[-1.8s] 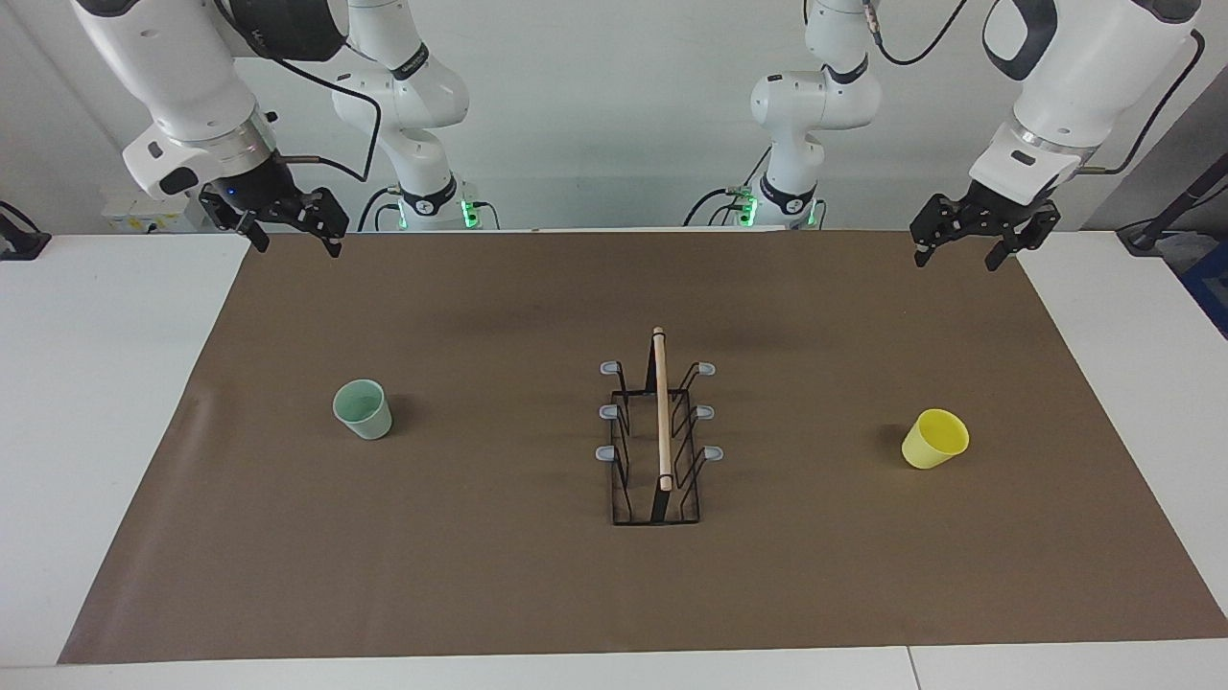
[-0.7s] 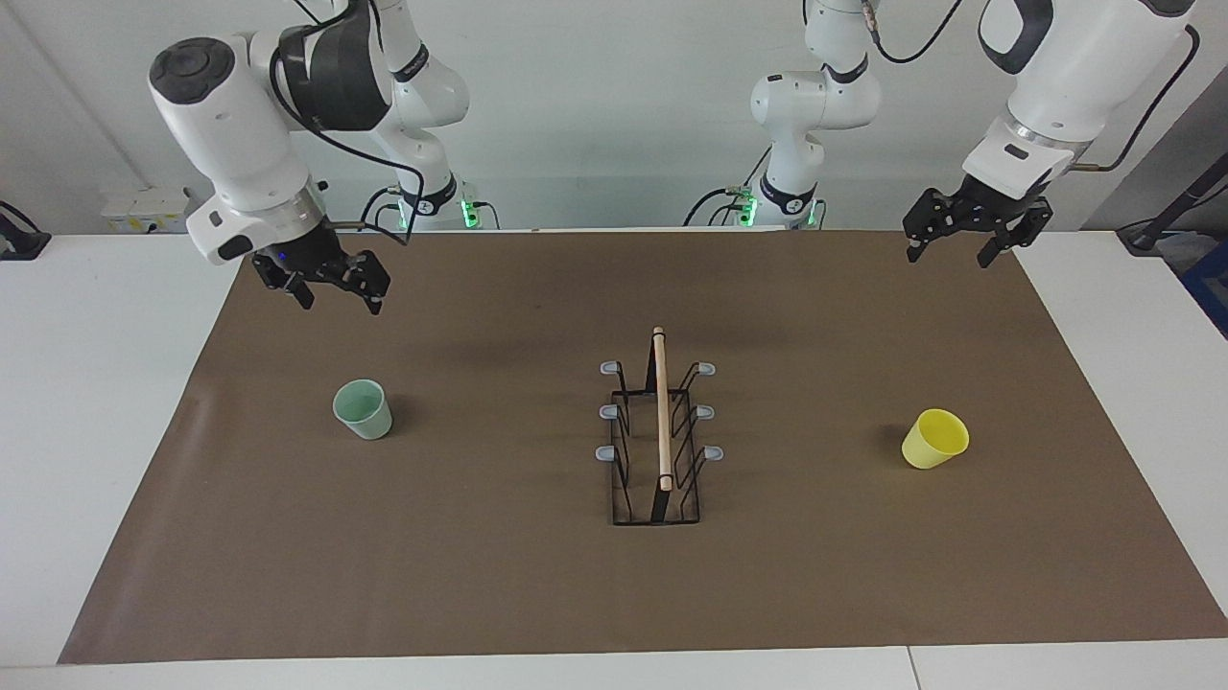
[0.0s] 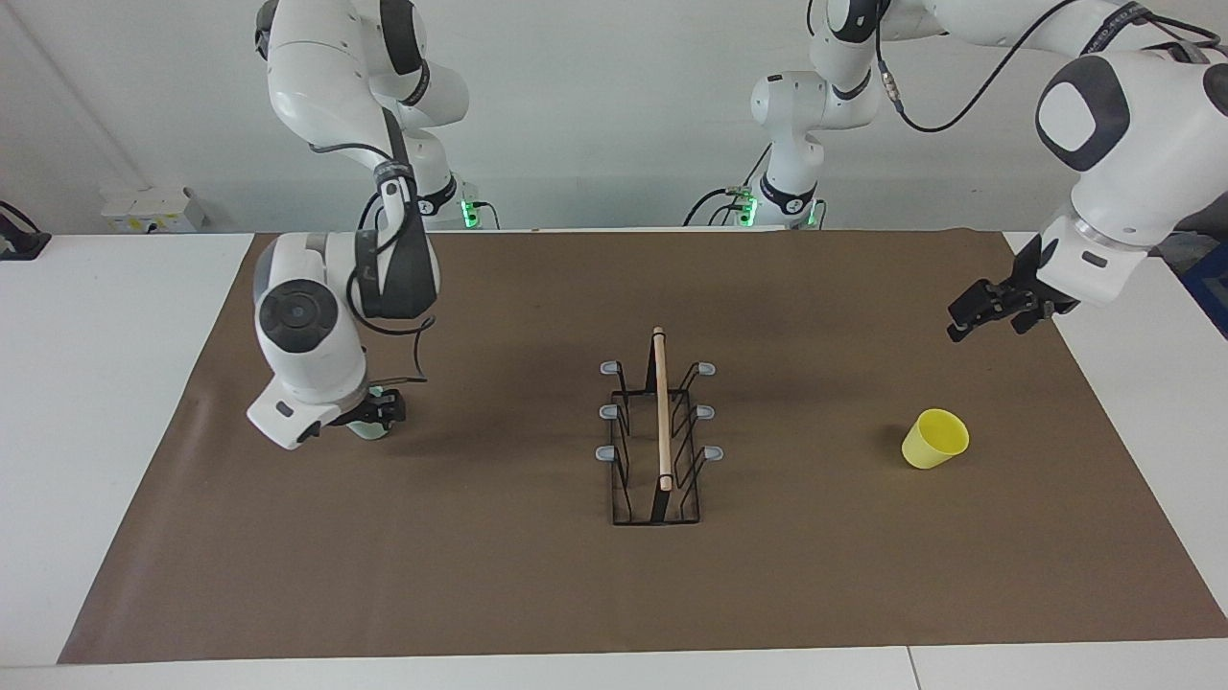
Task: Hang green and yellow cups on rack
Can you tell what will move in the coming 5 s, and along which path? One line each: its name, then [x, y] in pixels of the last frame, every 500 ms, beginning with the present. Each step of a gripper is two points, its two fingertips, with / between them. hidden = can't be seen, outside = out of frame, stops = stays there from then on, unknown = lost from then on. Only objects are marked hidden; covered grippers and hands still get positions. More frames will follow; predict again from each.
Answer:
green cup: [363, 408] [363, 408] [363, 408] [363, 408] [363, 408] [362, 408] [357, 408] [350, 406] [347, 403] [369, 384] [403, 365]
yellow cup: [934, 439] [934, 439] [934, 439] [934, 439] [934, 439] [934, 439] [933, 439] [930, 439] [933, 442] [961, 438] [944, 401]
robot's left gripper: [958, 335]/[1017, 327] [982, 395]/[1014, 362] [1006, 457]/[1010, 409] [1033, 487]/[1011, 434] [1018, 495]/[990, 443] [982, 478]/[954, 429] [963, 471]/[928, 426] [942, 477]/[904, 434] [935, 475]/[908, 445] [977, 466]/[944, 437] [959, 434]/[938, 405]
robot's right gripper: [319, 429]/[383, 424] [386, 436]/[427, 403] [393, 422]/[409, 377] [378, 424]/[385, 376] [379, 428]/[385, 381] [371, 429]/[378, 383] [360, 431]/[366, 389] [347, 431]/[353, 396] [343, 423]/[358, 392] [357, 392]/[383, 363] [374, 371]/[407, 342]

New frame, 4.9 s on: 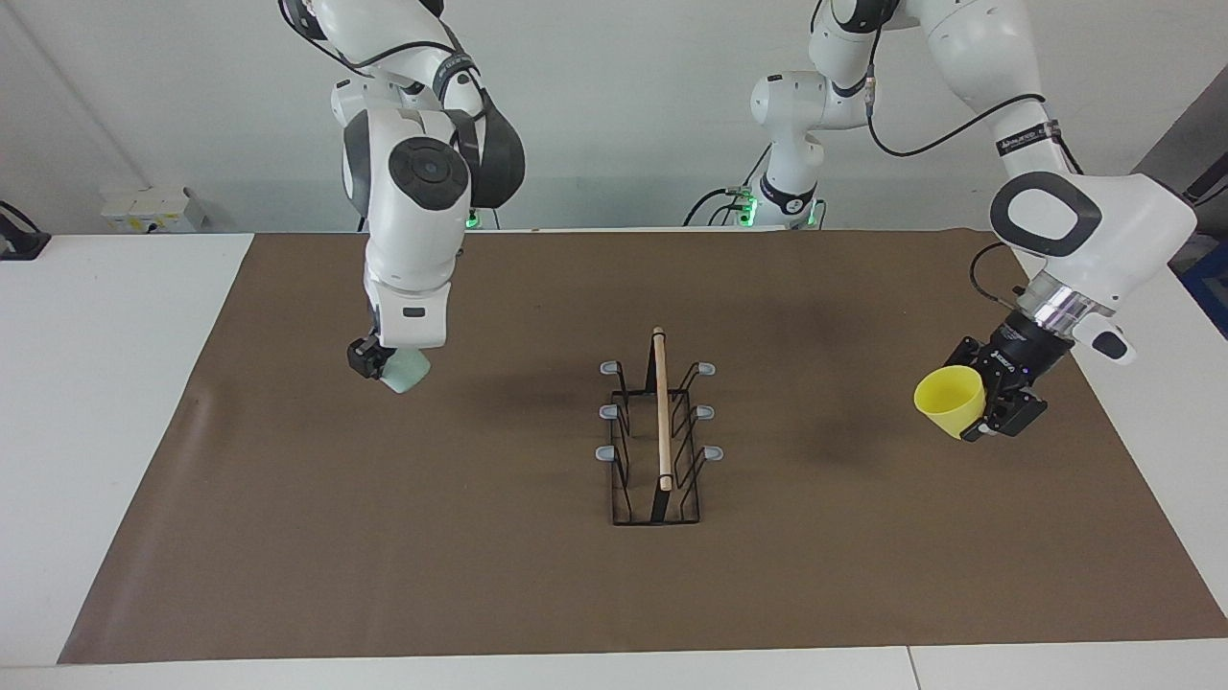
green cup: [399, 366] [429, 357] [460, 347] [488, 333] [513, 306] [564, 314] [571, 325] [577, 337] [590, 341] [602, 341] [612, 342]
yellow cup: [954, 402] [878, 389] [802, 376] [773, 360] [753, 353] [733, 358] [718, 369] [697, 382] stops
robot's left gripper: [966, 437]/[942, 409] [877, 415]/[877, 386] [812, 407]/[826, 380] [777, 386]/[801, 365] [752, 376]/[780, 359] [735, 384]/[763, 367] [711, 390]/[740, 373] [703, 385]/[744, 362] [726, 374]/[770, 343] [759, 380]/[811, 348] [792, 344]/[853, 330]
robot's right gripper: [374, 372]/[406, 344] [408, 355]/[447, 327] [441, 363]/[483, 330] [478, 358]/[512, 317] [516, 329]/[548, 290] [555, 335]/[586, 300] [565, 353]/[595, 320] [568, 356]/[597, 324] [586, 356]/[615, 324] [592, 357]/[620, 328] [600, 358]/[629, 330]

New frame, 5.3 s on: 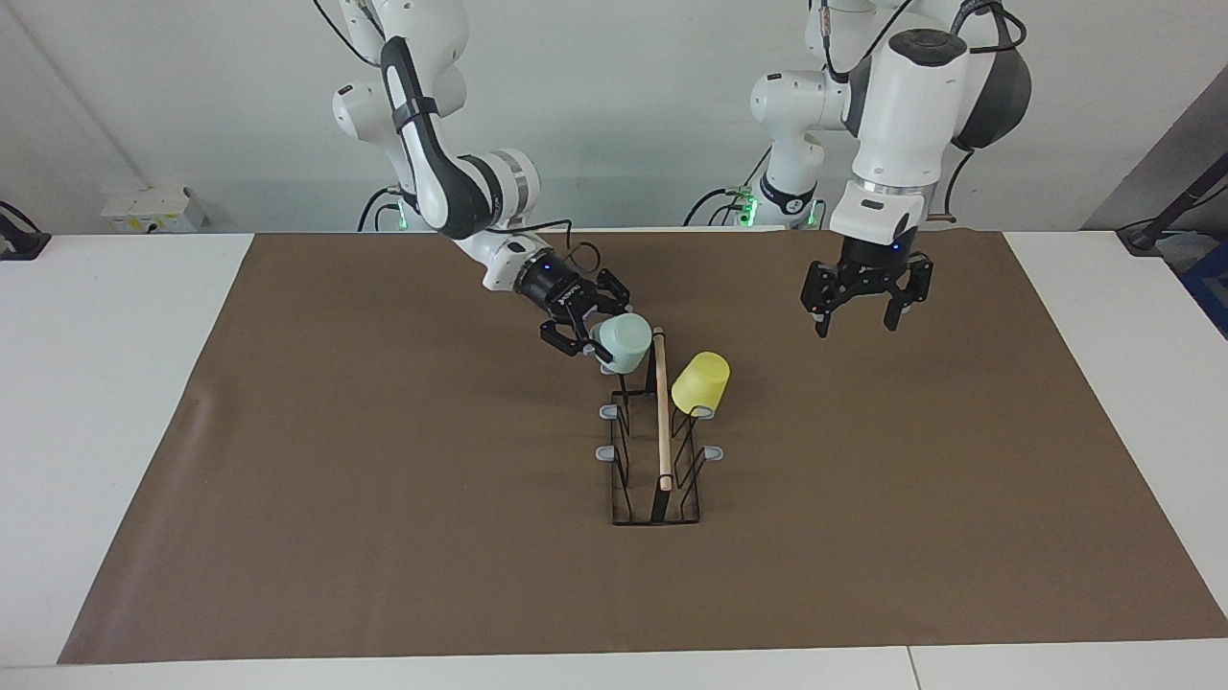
green cup: [622, 343] [618, 354] [616, 361] [611, 367] [608, 380] stops
robot's left gripper: [824, 333]/[888, 326] [883, 304]/[949, 306] [909, 276]/[974, 284] [912, 264]/[978, 272] stops
robot's right gripper: [613, 358]/[640, 330] [610, 368]/[637, 341] [608, 378]/[634, 351] [597, 383]/[634, 346] [581, 386]/[621, 351] [532, 353]/[584, 324] [458, 346]/[516, 329] [401, 369]/[461, 357] [356, 417]/[414, 401] [286, 442]/[340, 424] [265, 457]/[321, 429]

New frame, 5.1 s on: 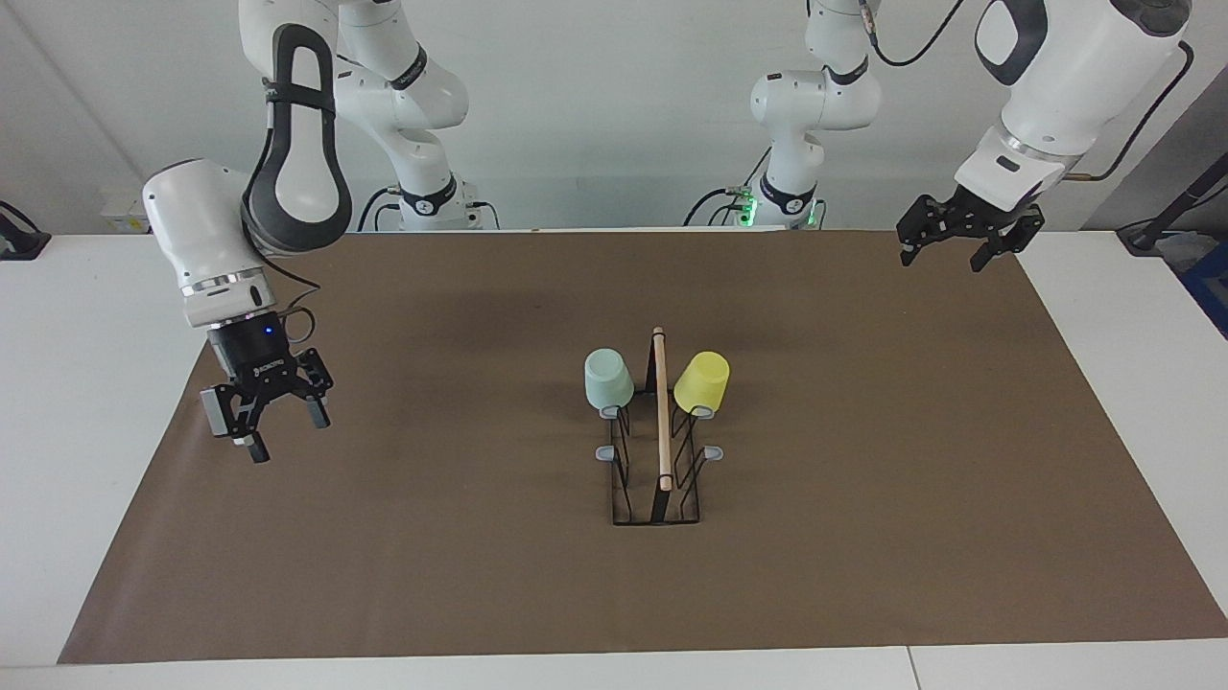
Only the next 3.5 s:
robot's right gripper: [267, 459]/[322, 428] [267, 442]/[322, 401] [273, 389]/[339, 356] [300, 318]/[373, 311] [286, 271]/[353, 272] [279, 271]/[346, 274] [284, 269]/[350, 272] [287, 266]/[355, 268]

